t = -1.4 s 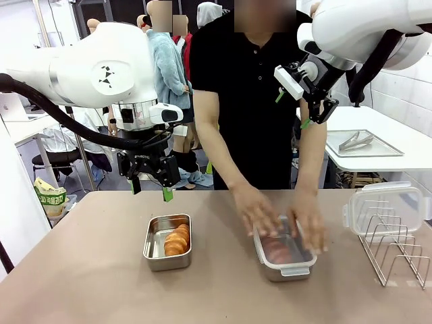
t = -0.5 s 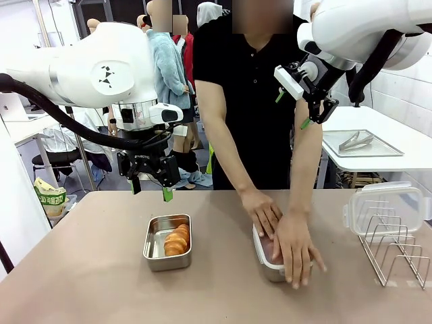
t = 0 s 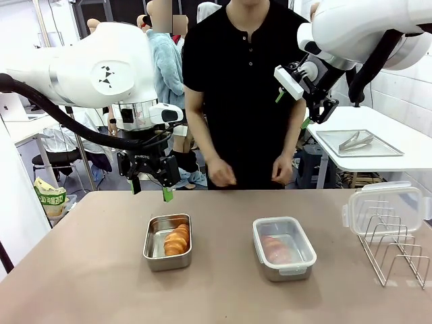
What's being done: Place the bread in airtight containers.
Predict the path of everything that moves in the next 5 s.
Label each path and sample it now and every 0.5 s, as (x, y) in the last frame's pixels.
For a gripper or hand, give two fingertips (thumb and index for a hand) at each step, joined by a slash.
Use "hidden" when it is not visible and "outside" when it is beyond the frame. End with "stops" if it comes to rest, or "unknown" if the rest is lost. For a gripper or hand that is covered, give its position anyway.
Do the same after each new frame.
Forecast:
hand on the left: (231, 178)/(235, 184) (222, 181)/(224, 187) (212, 184)/(213, 189) (203, 187)/(202, 192) (206, 186)/(205, 192) (202, 186)/(200, 192) (199, 186)/(197, 192) (200, 186)/(199, 192) (205, 186)/(204, 192) stops
hand on the right: (274, 178)/(276, 181) (276, 181)/(279, 184) (278, 184)/(281, 188) (279, 187)/(283, 191) (280, 187)/(283, 191) (281, 187)/(285, 191) (280, 187)/(284, 191) (282, 187)/(285, 191) stops
robot's right gripper: (280, 103)/(301, 127) (280, 103)/(301, 127) (280, 103)/(301, 127) (280, 103)/(301, 127) (280, 103)/(301, 127) (280, 103)/(301, 127) (280, 103)/(301, 127) (279, 103)/(301, 127) (308, 120)/(335, 141) (357, 158)/(382, 176) (375, 182)/(403, 197)

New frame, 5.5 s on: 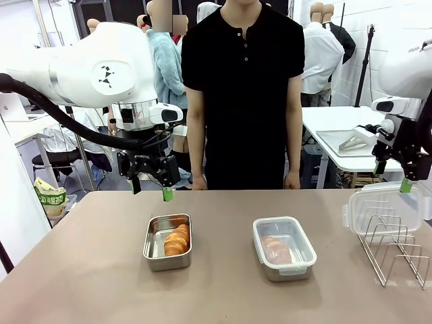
robot's right gripper: (379, 175)/(402, 192) (375, 173)/(396, 188) (370, 178)/(390, 193) (368, 186)/(387, 200) (368, 187)/(388, 201) (375, 191)/(393, 206) (374, 197)/(391, 211) (377, 203)/(387, 211) (381, 207)/(382, 208) (380, 205)/(382, 206) (376, 203)/(378, 204)

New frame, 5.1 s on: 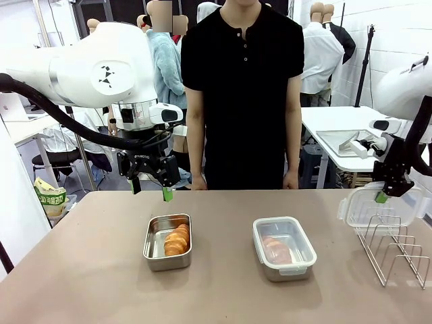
clear plastic lid: (383, 205) (388, 193) (391, 180) (387, 162) (377, 141) (342, 108) (310, 92) (296, 91) stops
hand on the left: (205, 186)/(204, 192) (205, 186)/(204, 192) (205, 186)/(204, 192) (204, 187)/(203, 193) (203, 187)/(202, 193) (203, 187)/(201, 193) (203, 187)/(202, 193) (203, 187)/(202, 193) (203, 187)/(201, 193) (216, 170)/(217, 175) (240, 142)/(244, 146)
hand on the right: (283, 186)/(287, 191) (283, 186)/(287, 191) (283, 186)/(286, 191) (282, 186)/(285, 191) (281, 186)/(284, 191) (280, 186)/(284, 191) (280, 186)/(283, 191) (281, 186)/(284, 191) (280, 186)/(284, 191) (284, 167)/(287, 172) (291, 135)/(292, 141)
robot's right gripper: (377, 202)/(379, 203) (386, 189)/(388, 191) (391, 173)/(393, 175) (395, 156)/(397, 158) (380, 137)/(382, 139) (345, 97)/(347, 100) (311, 84)/(313, 86) (298, 86)/(299, 88) stops

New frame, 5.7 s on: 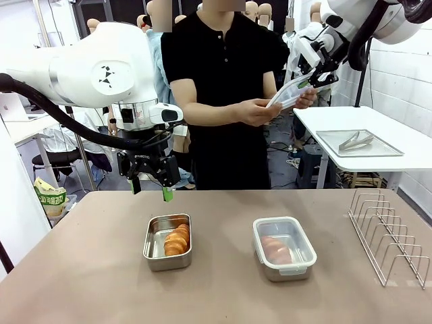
clear plastic lid: (295, 91) (295, 91) (294, 91) (292, 91) (292, 92) (291, 92) (280, 101) (267, 111) (202, 162) (169, 222) (168, 231)
hand on the left: (272, 102)/(281, 105) (271, 102)/(281, 105) (271, 101)/(281, 105) (270, 102)/(281, 105) (268, 102)/(279, 105) (266, 101)/(278, 105) (254, 109)/(266, 119) (240, 118)/(251, 135) (183, 158)/(179, 166) (151, 221)/(136, 228) (150, 231)/(135, 238)
hand on the right: (301, 90)/(300, 97) (301, 89)/(300, 96) (301, 88)/(300, 95) (300, 89)/(299, 96) (298, 90)/(297, 97) (297, 90)/(296, 97) (292, 95)/(287, 104) (286, 101)/(275, 113) (222, 162)/(219, 172) (188, 221)/(199, 234) (187, 230)/(198, 242)
robot's right gripper: (298, 86)/(300, 88) (297, 86)/(299, 88) (298, 86)/(300, 88) (295, 83)/(302, 92) (293, 76)/(309, 97) stops

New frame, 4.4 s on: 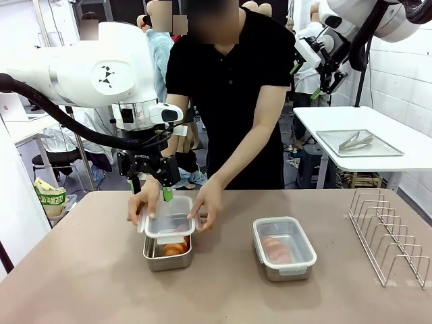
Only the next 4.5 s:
clear plastic lid: (169, 217) (168, 229) (168, 235) stops
hand on the left: (153, 217)/(136, 223) (150, 229)/(135, 236) (150, 235)/(136, 243) (149, 236)/(140, 245) (171, 212)/(160, 226) (167, 212)/(170, 222) (177, 205)/(161, 211) (178, 180)/(175, 186) (186, 185)/(182, 190) (193, 187)/(188, 193)
hand on the right: (190, 217)/(200, 229) (188, 228)/(198, 240) (187, 234)/(197, 244) (187, 234)/(194, 241) (170, 238)/(173, 250) (156, 254)/(159, 266) (193, 213)/(195, 227) (266, 173)/(269, 180) (271, 183)/(276, 188) (274, 187)/(278, 191)

